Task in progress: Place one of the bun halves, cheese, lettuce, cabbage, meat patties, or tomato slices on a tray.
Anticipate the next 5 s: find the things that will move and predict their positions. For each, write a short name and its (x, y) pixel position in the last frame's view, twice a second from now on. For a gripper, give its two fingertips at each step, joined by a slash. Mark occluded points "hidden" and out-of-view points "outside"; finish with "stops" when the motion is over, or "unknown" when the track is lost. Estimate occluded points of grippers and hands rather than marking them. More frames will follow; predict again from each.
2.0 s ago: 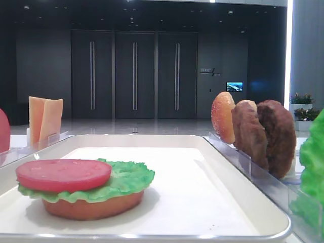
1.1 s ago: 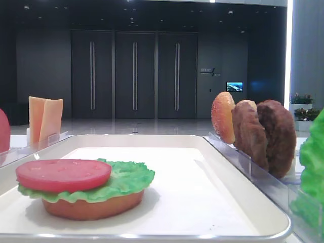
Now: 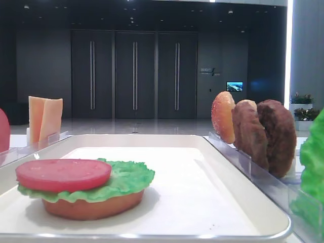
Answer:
black two-finger gripper: outside outside outside (287, 8)/(318, 14) (256, 40)/(292, 45) (243, 58)/(281, 64) (230, 77)/(271, 83) (219, 90)/(261, 98) (216, 93)/(254, 103) (219, 108)/(254, 114) (222, 122)/(253, 125)

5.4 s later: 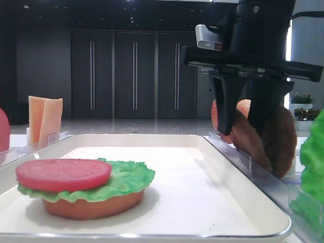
brown meat patty: (249, 141) (252, 141) (256, 138) (261, 75) (302, 23) (277, 6) (180, 0) hidden (26, 46) (29, 79) (53, 101)
black two-finger gripper: (224, 133)/(253, 134) (233, 132)/(258, 128) (246, 125)/(267, 120) (254, 59)/(275, 53) outside outside outside outside (24, 8)/(48, 54) (25, 51)/(45, 86) (61, 74)/(81, 99)

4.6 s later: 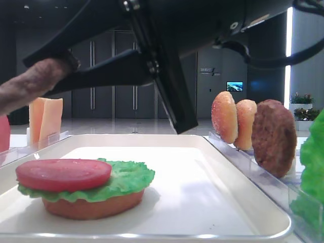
brown meat patty: (29, 87) (57, 105) (61, 114) (65, 124) (69, 130) (70, 132) (72, 137) (75, 143) (80, 145) (81, 144) (86, 155)
black two-finger gripper: (25, 62)/(45, 93) (68, 77)/(88, 101) (72, 87)/(92, 109) (76, 97)/(96, 118) (78, 103)/(99, 124) (79, 105)/(100, 126) (82, 110)/(102, 129) (85, 116)/(105, 134) (81, 110)/(108, 148) (100, 89)/(131, 123) (179, 72)/(208, 91)

